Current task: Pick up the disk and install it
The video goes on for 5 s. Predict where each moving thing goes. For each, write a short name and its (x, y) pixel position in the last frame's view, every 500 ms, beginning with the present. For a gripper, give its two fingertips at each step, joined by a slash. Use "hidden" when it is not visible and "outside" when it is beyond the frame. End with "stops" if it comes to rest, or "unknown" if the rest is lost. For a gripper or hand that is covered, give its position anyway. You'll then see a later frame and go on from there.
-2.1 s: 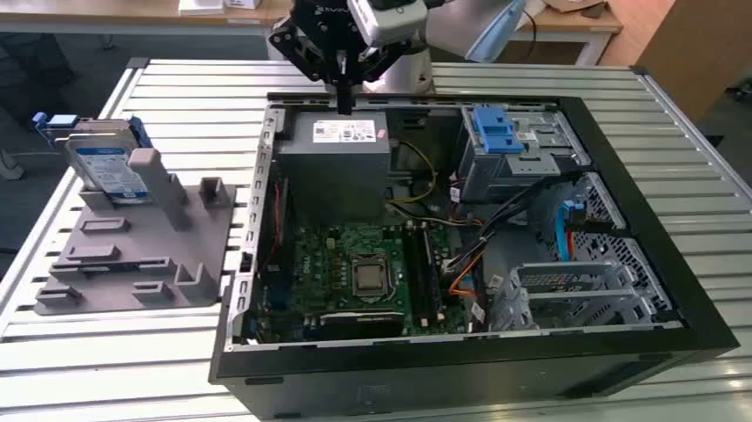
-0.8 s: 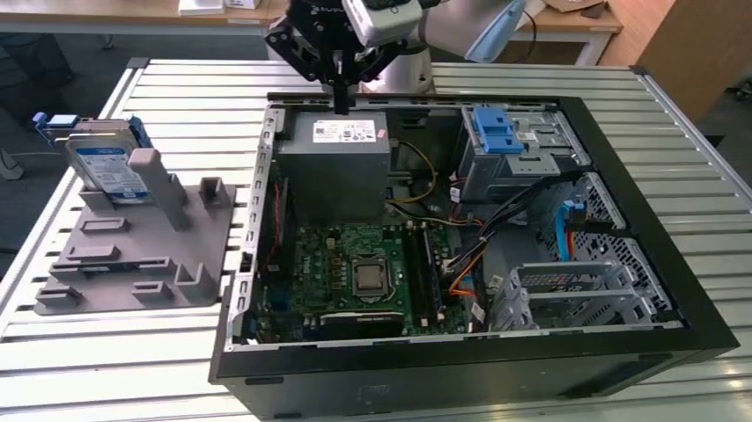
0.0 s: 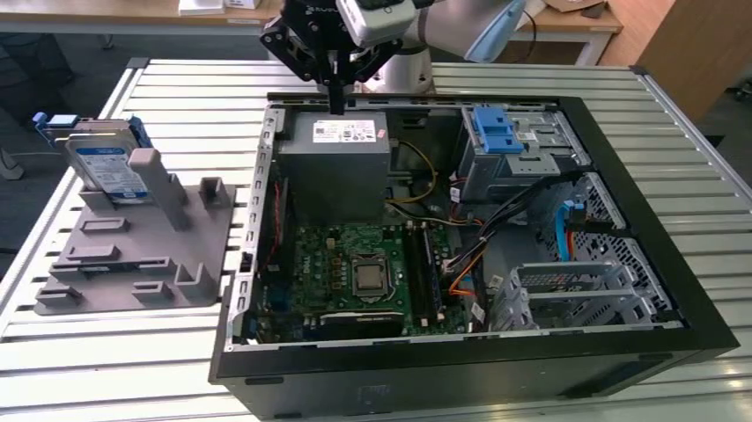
black robot gripper: (334, 114)/(342, 114) (332, 114)/(340, 114) (329, 115)/(337, 115) (326, 115)/(334, 115) (323, 115)/(332, 115) (321, 116)/(329, 116) (318, 116)/(327, 116) (316, 116)/(324, 116) (314, 116)/(322, 116) stops

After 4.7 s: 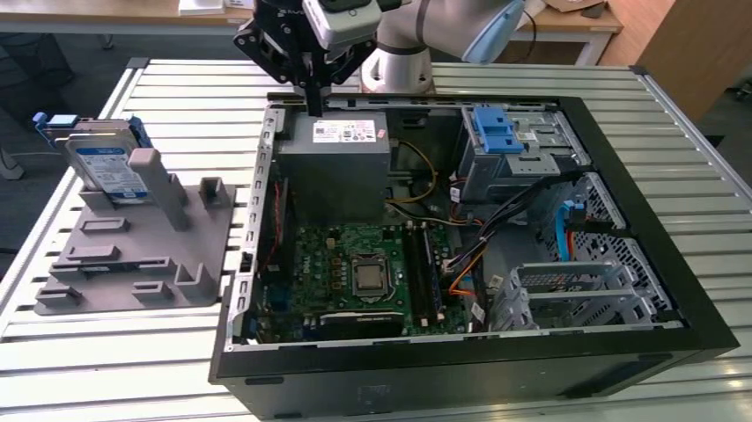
black robot gripper: (311, 116)/(320, 116) (308, 117)/(317, 117) (306, 117)/(315, 117) (306, 117)/(314, 117) (304, 117)/(313, 117) (303, 117)/(311, 117) (302, 117)/(310, 117) (299, 117)/(307, 117) stops

